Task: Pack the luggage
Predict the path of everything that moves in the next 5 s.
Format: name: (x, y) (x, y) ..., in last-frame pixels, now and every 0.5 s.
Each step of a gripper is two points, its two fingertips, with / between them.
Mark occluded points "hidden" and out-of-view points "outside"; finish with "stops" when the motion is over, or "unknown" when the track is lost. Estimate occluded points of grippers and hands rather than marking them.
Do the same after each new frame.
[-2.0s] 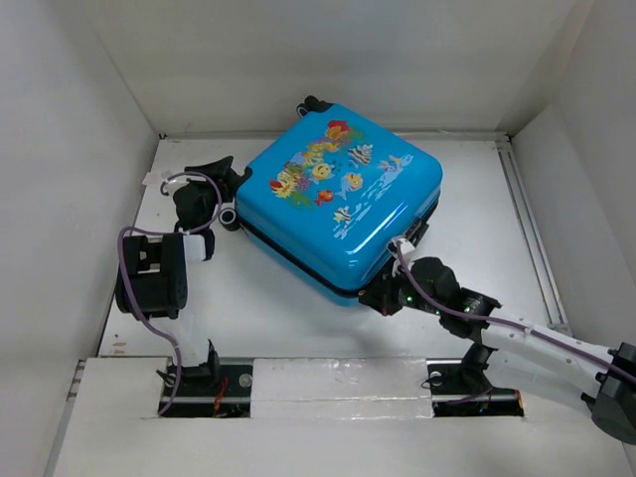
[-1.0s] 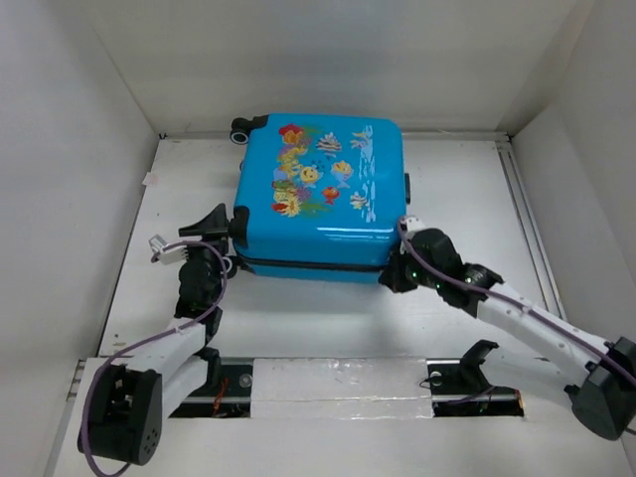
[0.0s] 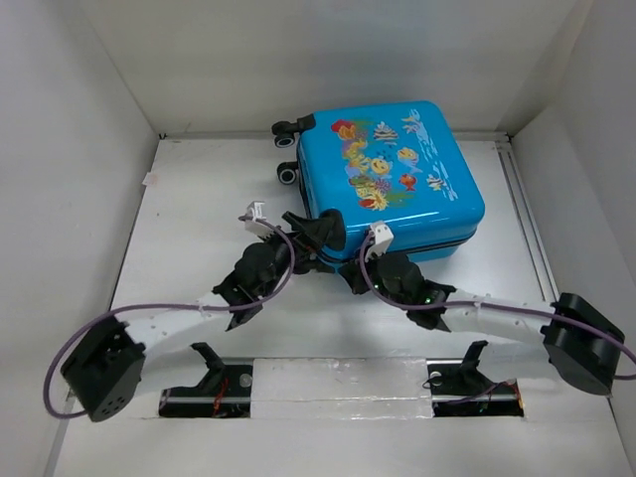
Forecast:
blue suitcase with fish pictures: (383, 186) (380, 191) (378, 193) (378, 193) (372, 197) (355, 197) (340, 191) (335, 178) (337, 181) (339, 183) (343, 181)
robot's left gripper: (311, 229)/(333, 218) (249, 169)/(261, 146) (272, 152)/(276, 129) (275, 142)/(275, 130) (265, 155)/(266, 143) (227, 212)/(230, 202) (235, 223)/(241, 213) (316, 250)/(317, 249) (197, 202)/(207, 176) (224, 207)/(229, 182) (232, 191)/(233, 180)
robot's right gripper: (337, 269)/(337, 269) (343, 289)/(343, 289) (342, 290)/(342, 290) (342, 291)/(342, 291) (349, 292)/(349, 292) (386, 254)/(386, 254) (358, 275)/(358, 275) (325, 261)/(325, 261) (357, 270)/(357, 270) stops

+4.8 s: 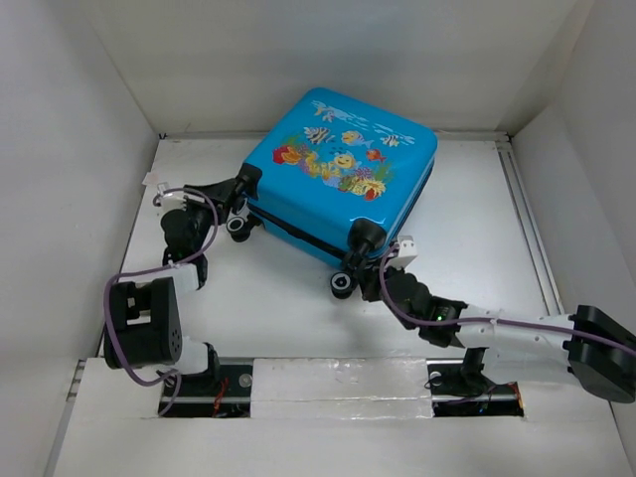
blue suitcase with fish pictures: (339, 183) (349, 179) (370, 178) (388, 177) (386, 181) (384, 186) (381, 193) stops
robot's left gripper: (233, 192)/(234, 180) (248, 195)/(250, 185) (311, 223)/(315, 216) (324, 227)/(328, 220) (345, 251)/(351, 247) (334, 241)/(340, 236) (306, 249)/(327, 243) (278, 271)/(289, 267) (292, 287)/(305, 286) (308, 283)/(323, 285) (313, 274)/(329, 276)
robot's right gripper: (354, 272)/(354, 272) (375, 257)/(375, 257) (398, 246)/(398, 246) (373, 242)/(373, 242) (345, 272)/(345, 272) (319, 259)/(320, 259) (315, 310)/(336, 298) (320, 307)/(347, 291) (304, 276)/(338, 264) (318, 268)/(338, 263) (317, 269)/(336, 262)

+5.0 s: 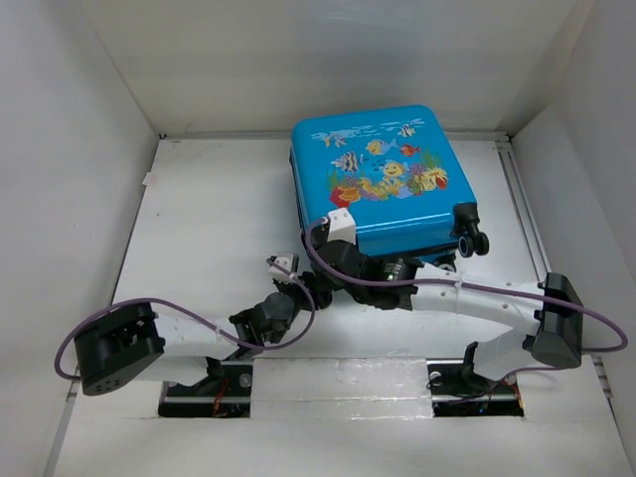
blue suitcase with fish pictures: (382, 191) (383, 190) (382, 189) (382, 189) (382, 189) (382, 188) (383, 187) (391, 186) stops
robot's left gripper: (313, 275)/(330, 277) (315, 269)/(330, 270) (317, 265)/(321, 266) (312, 283)/(324, 287) (324, 283)/(337, 289) (320, 274)/(334, 279) (301, 269)/(316, 274) (281, 258)/(299, 256) (332, 251)/(353, 256) (358, 268)/(373, 275) (364, 266)/(378, 272)
robot's right gripper: (317, 269)/(336, 262) (320, 270)/(339, 263) (317, 271)/(335, 264) (317, 270)/(335, 264) (315, 270)/(333, 264) (316, 268)/(334, 261) (319, 270)/(337, 264) (372, 265)/(389, 262) (377, 279)/(399, 265) (373, 282)/(385, 278) (373, 271)/(383, 269)

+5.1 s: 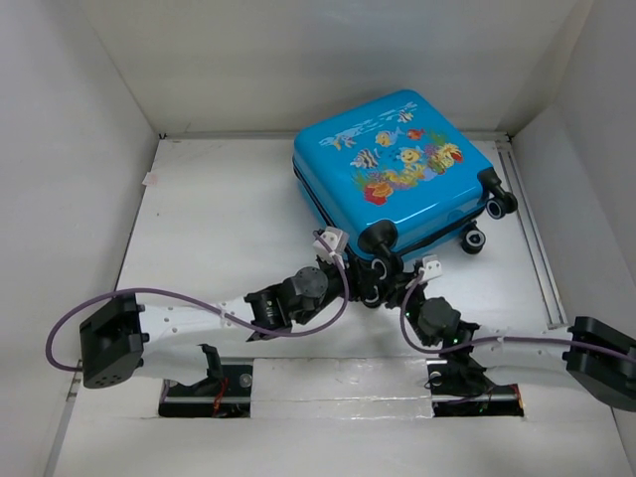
robot's left gripper: (365, 265)/(379, 271) (359, 256)/(374, 260) (350, 245)/(365, 248) (352, 247)/(367, 250) (355, 249)/(369, 253) (356, 252)/(368, 255) (365, 247)/(373, 249) (384, 235)/(397, 239) (332, 227)/(350, 230) (337, 241)/(354, 243) (344, 236)/(360, 239)
robot's right gripper: (375, 270)/(384, 268) (374, 264)/(384, 263) (367, 288)/(378, 287) (362, 283)/(375, 280) (365, 270)/(376, 267) (365, 267)/(368, 266) (359, 266)/(361, 266) (317, 273)/(317, 273) (358, 283)/(371, 280) (358, 263)/(373, 260) (364, 262)/(383, 258)

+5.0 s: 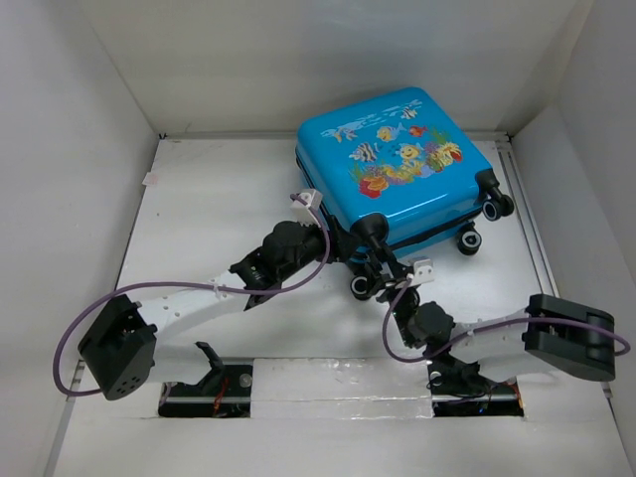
robot's left gripper: (344, 236)/(360, 238) (346, 235)/(363, 237) (349, 234)/(365, 236) (350, 235)/(365, 237) (352, 236)/(367, 238) (353, 234)/(366, 237) (358, 235)/(373, 238) (354, 238)/(375, 243) (335, 233)/(356, 238) (305, 243)/(323, 243) (323, 262)/(343, 263)
robot's right gripper: (366, 261)/(385, 257) (364, 259)/(378, 256) (359, 267)/(375, 263) (365, 262)/(368, 260) (352, 262)/(364, 258) (359, 257)/(361, 257) (349, 254)/(351, 254) (331, 255)/(332, 255) (302, 269)/(317, 258) (337, 254)/(369, 245) (346, 232)/(381, 225)

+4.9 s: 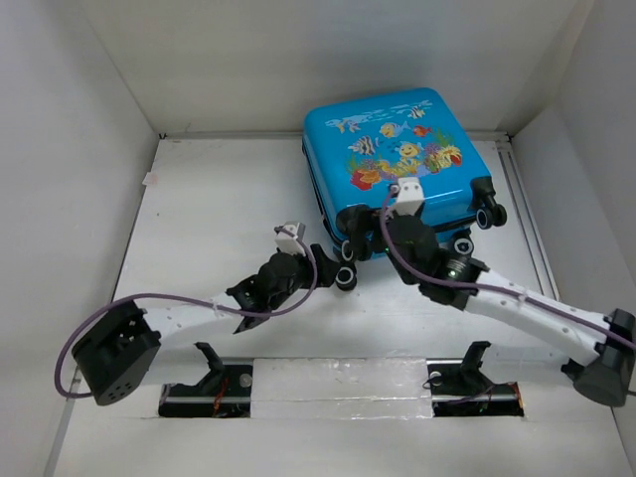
robot's left gripper: (318, 263)/(339, 264) (333, 259)/(350, 262) (342, 254)/(358, 257) (339, 247)/(352, 249) (345, 245)/(351, 246) (344, 243)/(347, 243) (313, 228)/(316, 228) (314, 243)/(318, 243) (317, 249)/(331, 250) (324, 238)/(341, 240) (337, 241)/(346, 243)
robot's right gripper: (351, 220)/(387, 216) (349, 241)/(377, 233) (346, 244)/(368, 236) (345, 244)/(367, 235) (344, 244)/(365, 235) (347, 249)/(366, 240) (362, 252)/(363, 251) (325, 241)/(355, 228) (330, 237)/(353, 231) (337, 239)/(360, 231) (340, 244)/(363, 236)

